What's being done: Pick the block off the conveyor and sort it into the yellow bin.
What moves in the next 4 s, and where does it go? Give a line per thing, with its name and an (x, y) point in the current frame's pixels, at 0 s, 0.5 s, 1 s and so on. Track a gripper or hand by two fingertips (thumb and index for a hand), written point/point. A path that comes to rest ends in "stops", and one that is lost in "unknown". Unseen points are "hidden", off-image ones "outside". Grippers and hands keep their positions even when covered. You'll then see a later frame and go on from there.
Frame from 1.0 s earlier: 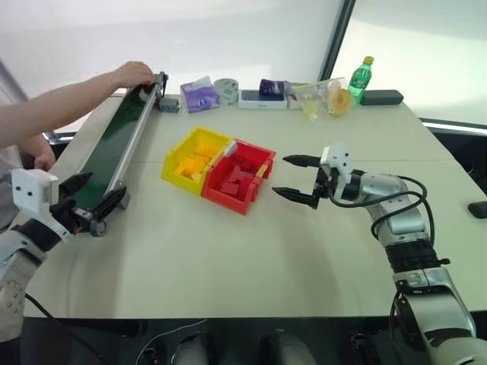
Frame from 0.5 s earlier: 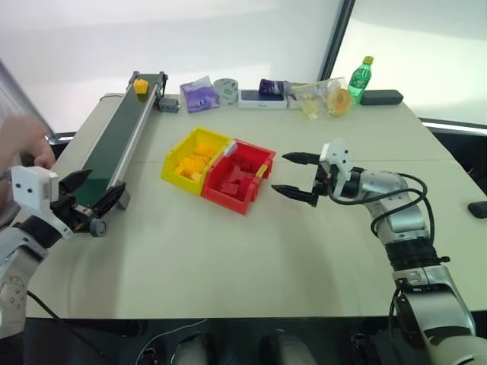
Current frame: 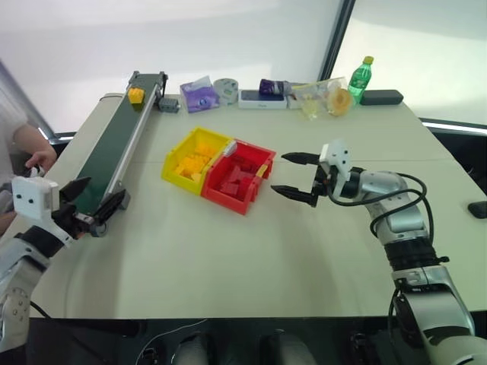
yellow toy block: (136, 95) (130, 106) (125, 118) (117, 132) (107, 148) (100, 159) (94, 163) (165, 134) (188, 164)
left gripper: (91, 177)/(126, 189) (40, 204)/(83, 204) (38, 211)/(81, 210) (46, 195)/(89, 197) (64, 175)/(103, 177) (75, 164)/(107, 165) (81, 167)/(107, 166) (152, 137)/(176, 137) (177, 144)/(207, 148)
hand on the left: (26, 165)/(39, 171) (28, 177)/(38, 178) (32, 176)/(40, 176) (33, 176)/(40, 176) outside outside outside (38, 173)/(45, 172) (37, 174)/(44, 174)

